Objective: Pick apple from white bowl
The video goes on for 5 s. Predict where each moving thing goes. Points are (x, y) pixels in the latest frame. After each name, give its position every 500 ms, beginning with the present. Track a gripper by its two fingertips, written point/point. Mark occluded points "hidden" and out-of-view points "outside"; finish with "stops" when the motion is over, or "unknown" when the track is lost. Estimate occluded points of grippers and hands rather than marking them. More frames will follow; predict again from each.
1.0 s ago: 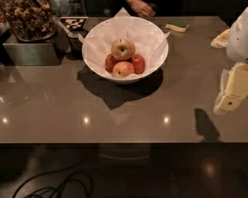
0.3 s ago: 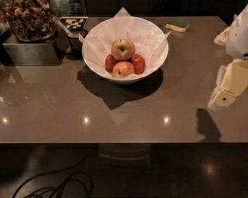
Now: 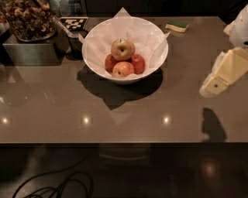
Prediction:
cream robot gripper: (203, 94)/(225, 31) (186, 66)/(222, 14) (171, 44)/(205, 4) (163, 37)/(191, 4) (150, 37)/(176, 9) (135, 39)/(160, 15) (120, 41)/(143, 20) (116, 47)/(138, 27) (113, 53)/(132, 33) (108, 57)/(127, 38) (108, 57)/(126, 40)

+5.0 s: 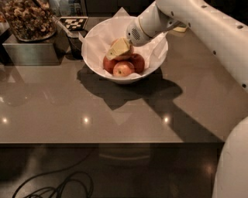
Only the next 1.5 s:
yellow-red apple: (121, 49) (120, 47) (118, 44) (117, 42)
red apple: (112, 64) (109, 63) (106, 62) (104, 61)
red apple: (136, 63) (134, 62) (132, 61) (131, 60)
cream robot gripper: (108, 57)/(126, 40) (110, 54)/(126, 38) (111, 51)/(126, 36) (112, 49)/(126, 34)

